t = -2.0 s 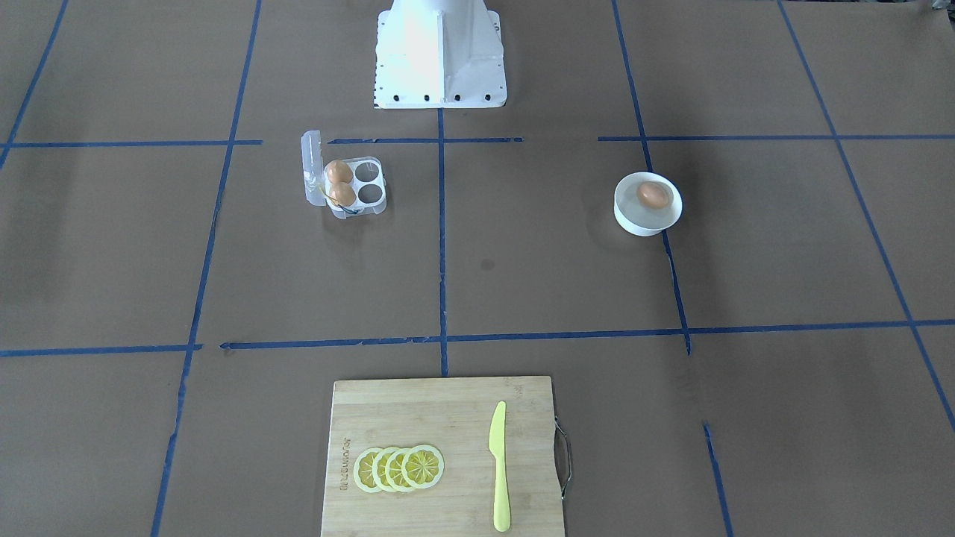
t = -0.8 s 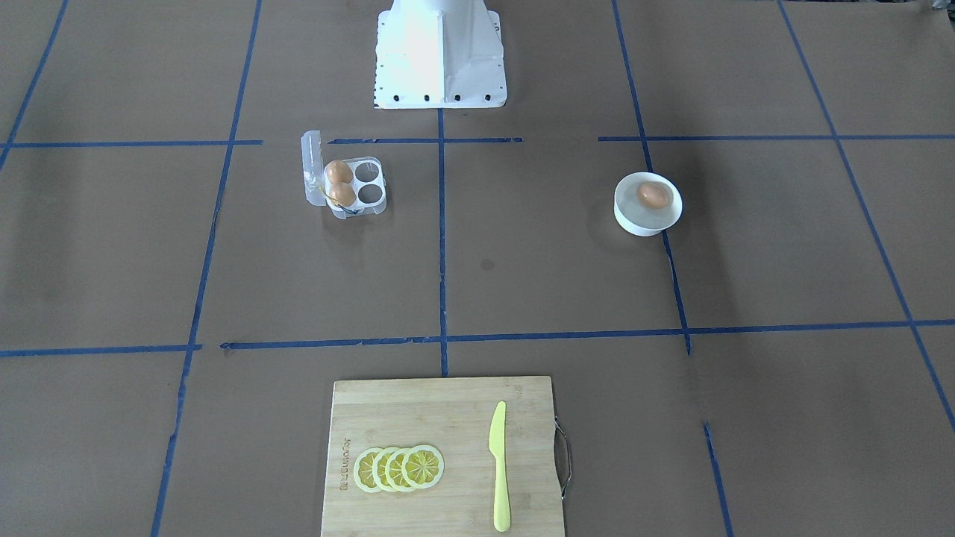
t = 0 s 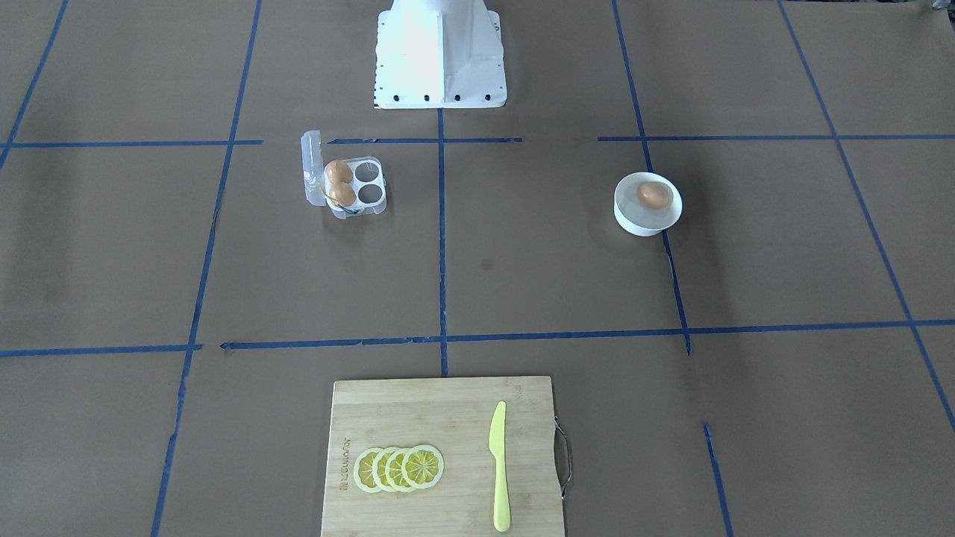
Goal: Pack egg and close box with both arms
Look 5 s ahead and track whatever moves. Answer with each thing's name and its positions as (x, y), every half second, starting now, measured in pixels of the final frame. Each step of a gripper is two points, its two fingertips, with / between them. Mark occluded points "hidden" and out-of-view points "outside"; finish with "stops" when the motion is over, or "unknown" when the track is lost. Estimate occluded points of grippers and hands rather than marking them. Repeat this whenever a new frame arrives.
brown egg: (652, 195) (652, 195) (652, 195) (652, 195) (652, 195) (652, 195) (651, 196) (648, 198) (649, 203) (657, 210) (664, 217)
robot's left gripper: outside (899, 267)/(841, 236) (754, 230)/(711, 216) (688, 202)/(655, 203) (679, 200)/(651, 204) (668, 194)/(639, 198) (664, 194)/(635, 199) (660, 200)/(631, 205) (653, 200)/(624, 204) (648, 200)/(624, 203) (660, 211)/(637, 211)

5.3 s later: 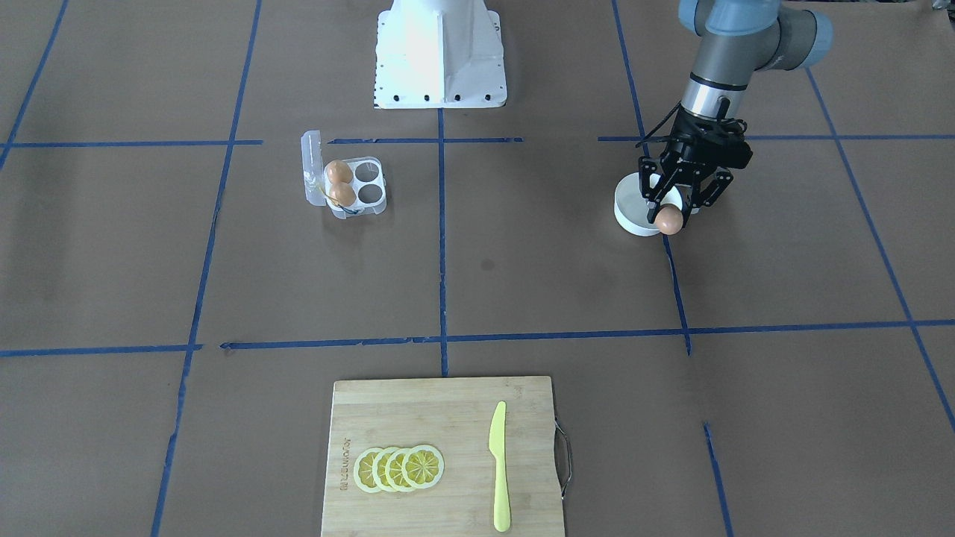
brown egg: (668, 221) (598, 208) (517, 189) (419, 161) (379, 159) (362, 169) (370, 192) stops
robot's left gripper: (678, 225)/(651, 221) (625, 219)/(599, 203) (521, 202)/(499, 182) (416, 170)/(401, 150) (374, 180)/(362, 161) (368, 182)/(356, 162) (370, 181)/(356, 157) (366, 176)/(350, 147) (409, 200)/(385, 164) (566, 257)/(524, 222) (824, 295)/(754, 267)

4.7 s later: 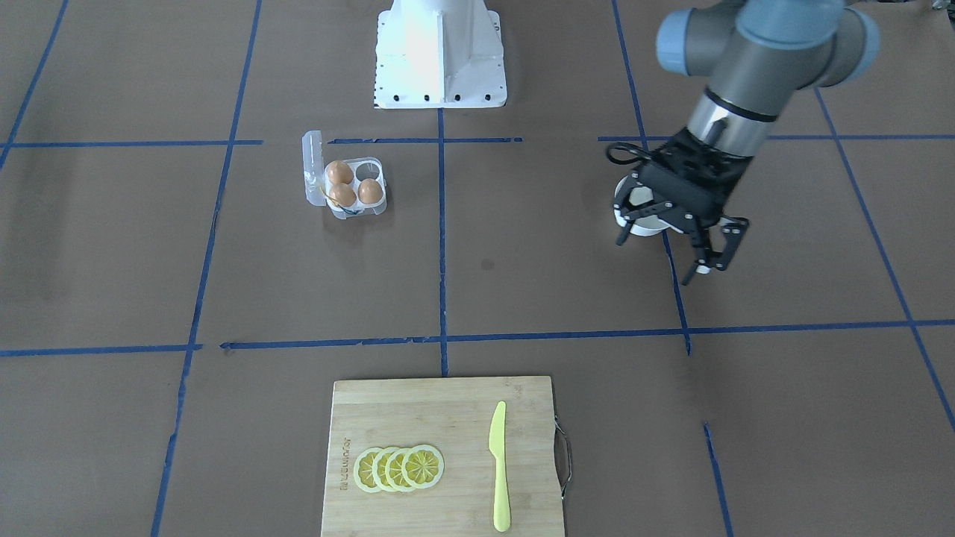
robot's left gripper: (681, 279)/(624, 243) outside/(877, 279) outside outside outside outside outside stops
robot's right gripper: outside outside outside outside (7, 242)/outside (109, 233)/(91, 237) (226, 199)/(225, 200) (327, 185)/(327, 185) (312, 200)/(307, 201) (206, 237)/(157, 243) outside

